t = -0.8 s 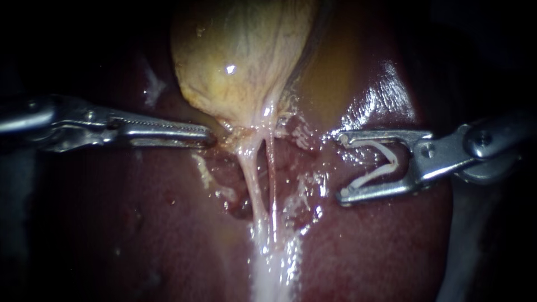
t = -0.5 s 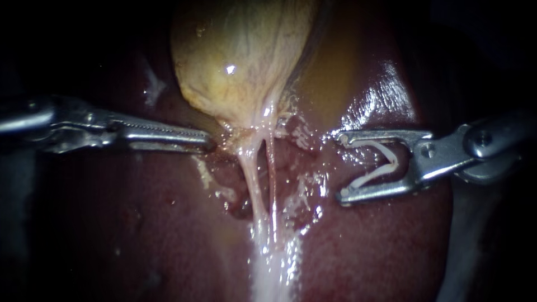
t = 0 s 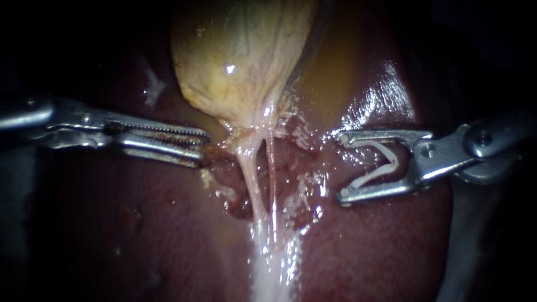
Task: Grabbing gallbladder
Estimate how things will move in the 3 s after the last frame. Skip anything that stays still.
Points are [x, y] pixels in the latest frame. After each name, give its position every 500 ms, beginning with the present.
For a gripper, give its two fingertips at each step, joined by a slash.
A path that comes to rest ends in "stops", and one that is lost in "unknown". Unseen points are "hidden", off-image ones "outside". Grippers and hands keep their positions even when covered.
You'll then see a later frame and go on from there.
left gripper: [208, 137]/[206, 162] [226, 124]/[225, 163] [244, 123]/[243, 163] [255, 133]/[254, 154] [255, 139]/[254, 148] [244, 140]/[243, 149] [231, 141]/[230, 150]

